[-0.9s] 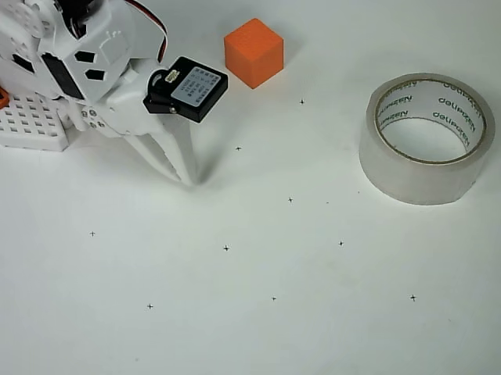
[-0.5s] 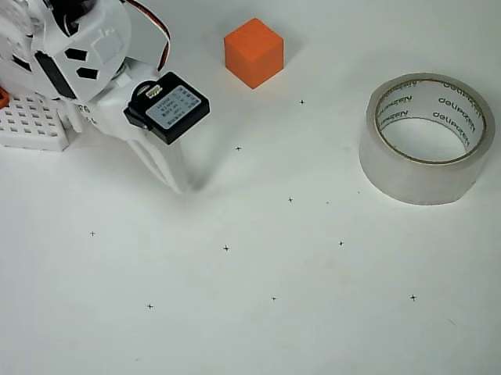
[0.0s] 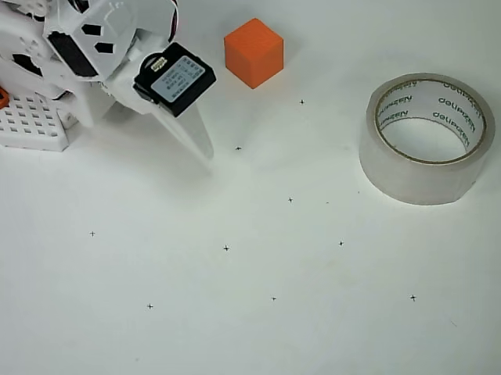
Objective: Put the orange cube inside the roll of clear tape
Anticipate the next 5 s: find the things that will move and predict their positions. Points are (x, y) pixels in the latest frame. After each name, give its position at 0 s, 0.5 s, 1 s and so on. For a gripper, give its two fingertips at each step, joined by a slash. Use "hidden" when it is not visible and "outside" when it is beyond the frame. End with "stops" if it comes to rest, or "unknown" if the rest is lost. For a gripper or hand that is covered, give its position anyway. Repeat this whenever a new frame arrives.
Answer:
white robot gripper: (205, 160)/(212, 159) (216, 134)/(224, 135) (223, 101)/(233, 106) (228, 65)/(241, 73) (233, 28)/(249, 40) (206, 12)/(248, 38) (204, 10)/(262, 41) (222, 18)/(283, 47) (218, 32)/(281, 61) (224, 46)/(283, 71) (232, 47)/(281, 70)

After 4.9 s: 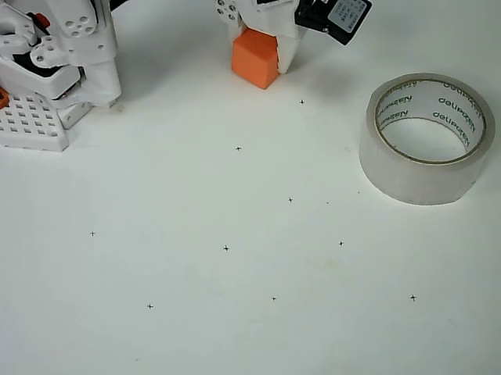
orange cube: (258, 55) (247, 38) (282, 28) (317, 25) (353, 33) (380, 39) (402, 50) (421, 60) (424, 64) (422, 96) (419, 135)
white robot gripper: (234, 51)/(283, 73) (224, 34)/(274, 59) (256, 26)/(312, 43) (289, 27)/(350, 38) (325, 43)/(386, 47) (351, 52)/(413, 53) (373, 64)/(435, 63) (390, 76)/(452, 72) (392, 80)/(457, 77) (387, 86)/(458, 79) (381, 92)/(460, 81)

